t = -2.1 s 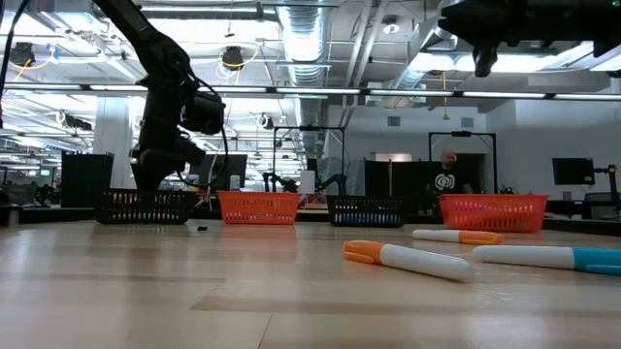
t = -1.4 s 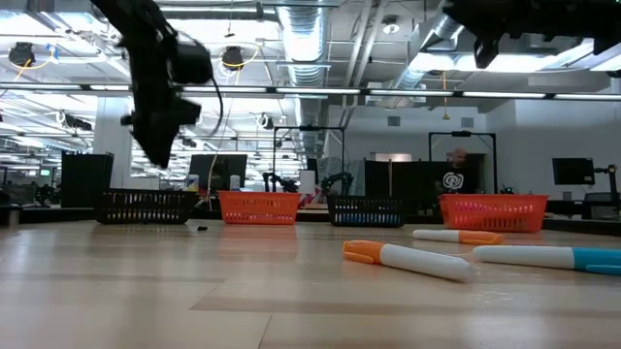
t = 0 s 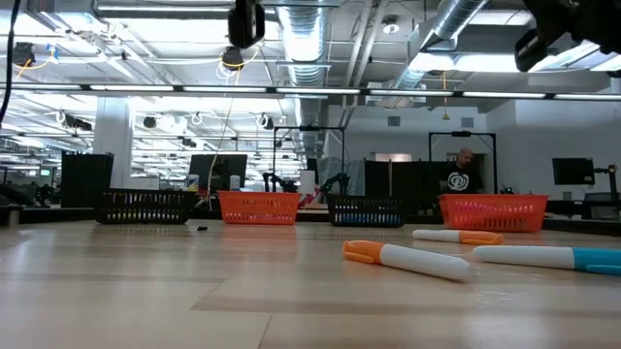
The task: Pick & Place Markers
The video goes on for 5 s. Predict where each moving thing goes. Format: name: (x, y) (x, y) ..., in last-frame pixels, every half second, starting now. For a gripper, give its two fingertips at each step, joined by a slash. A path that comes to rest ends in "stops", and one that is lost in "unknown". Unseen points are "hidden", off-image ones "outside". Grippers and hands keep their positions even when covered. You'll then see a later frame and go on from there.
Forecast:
robot's left gripper: outside outside outside outside outside (474, 23)/(483, 3) (428, 119)/(450, 103) (383, 149)/(408, 139) (412, 194)/(438, 182) (381, 220)/(409, 209) (382, 228)/(407, 218)
robot's right gripper: outside outside outside outside outside outside/(512, 1) (518, 1)/(510, 10) stops

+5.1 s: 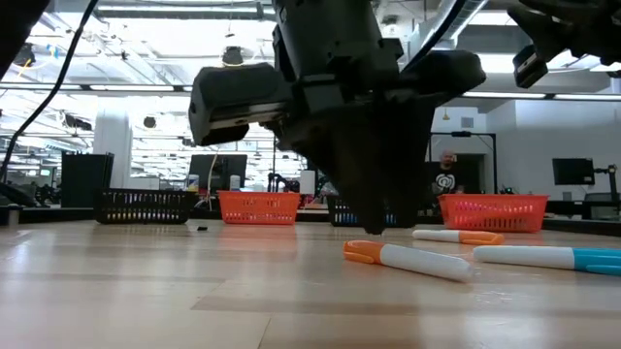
white marker with orange cap: (407, 260) (384, 261) (373, 261) (343, 261) (325, 261) (325, 261) (325, 261) (324, 261) (318, 260) (310, 249) (281, 203)
robot's left gripper: (379, 232)/(404, 222) (365, 257)/(391, 247) (326, 303)/(358, 294) (264, 297)/(296, 294) (268, 296)/(299, 293) (274, 294)/(304, 290) (276, 293)/(306, 288) (275, 293)/(305, 289) (284, 294)/(301, 292) (285, 287)/(301, 284) (263, 242)/(275, 241)

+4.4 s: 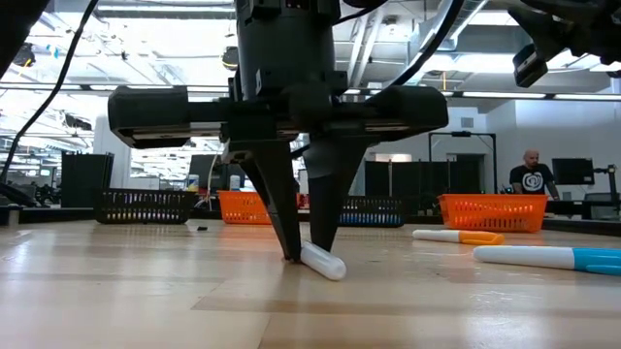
white marker with orange cap: (315, 258) (287, 212) (258, 166) (229, 120) (206, 121) (184, 122) (161, 123) (142, 175) (143, 197) (146, 203) (140, 210)
robot's left gripper: (284, 290)/(302, 287) (260, 243)/(273, 242) (276, 226)/(288, 225) (224, 130)/(236, 130) (159, 95)/(169, 96) (136, 101)/(143, 102) (162, 126)/(166, 128) (143, 181)/(146, 182) (148, 196)/(151, 197) (152, 196)/(154, 197) (138, 205)/(141, 207)
robot's right gripper: (516, 3)/(508, 12) (516, 3)/(508, 11) (516, 2)/(508, 11) (516, 2)/(508, 11) (513, 2)/(506, 11) (504, 9)/(498, 18) stops

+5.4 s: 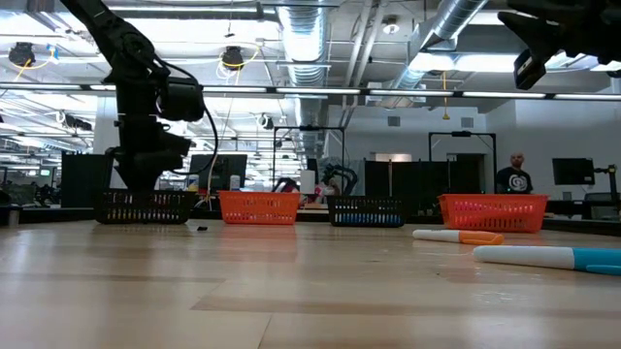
robot's left gripper: (141, 205)/(144, 207) (146, 200)/(154, 204) (167, 183)/(176, 185) (182, 147)/(192, 145) (241, 101)/(250, 90) (262, 57)/(271, 38) (297, 37)/(306, 10) (294, 30)/(303, 5) (243, 21)/outside (212, 41)/(211, 15) (211, 45)/(210, 19)
robot's right gripper: (504, 9)/(498, 18) (504, 9)/(498, 18) (504, 9)/(498, 18) (504, 9)/(498, 18) (504, 8)/(498, 17) (500, 12)/(494, 21) (510, 37)/(504, 47) (507, 53)/(501, 63) (476, 77)/(473, 86) (457, 125)/(456, 133) (466, 163)/(466, 170)

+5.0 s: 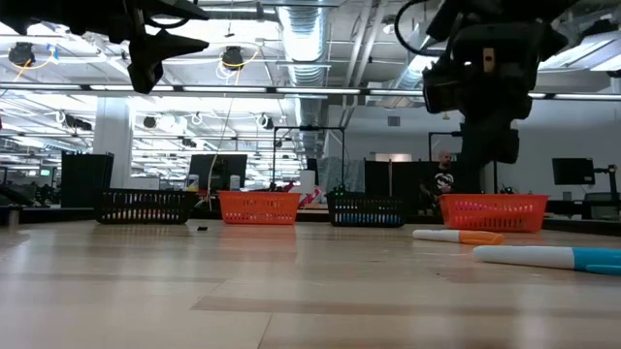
white marker with orange cap: (458, 237) (458, 237) (458, 237) (458, 237) (458, 237) (458, 237) (458, 237) (457, 237) (453, 236) (406, 218) (342, 179)
robot's left gripper: (211, 45)/(210, 19) (211, 45)/(210, 19) (212, 44)/(210, 18) (203, 16)/outside (201, 11)/outside stops
robot's right gripper: (466, 163)/(466, 170) (469, 155)/(470, 163) (454, 132)/(455, 161) (442, 150)/(447, 176) (472, 189)/(474, 203) (466, 225)/(468, 227) (469, 248)/(472, 245) (465, 246)/(468, 242) (462, 244)/(464, 243) (431, 232)/(432, 232) (344, 188)/(346, 190)

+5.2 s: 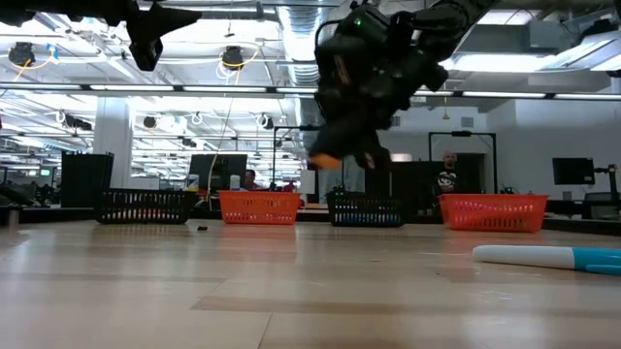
white marker with orange cap: (318, 160) (271, 59) (250, 9) (248, 8) (246, 9) (244, 9) (242, 12) (242, 12) (240, 9) (238, 3) (235, 3)
robot's left gripper: (205, 15)/outside (205, 14)/outside (219, 18)/outside (236, 14)/outside (236, 9)/outside (238, 17)/outside (242, 22)/outside stops
robot's right gripper: (319, 161)/(321, 164) (260, 44)/(260, 50) (252, 9)/(252, 14) (250, 3)/(250, 7) (249, 9)/(249, 15) (247, 6)/(247, 11) (244, 7)/(244, 12) (243, 9)/(243, 14) (241, 7)/(241, 11) outside/(239, 4) (236, 0)/(237, 5)

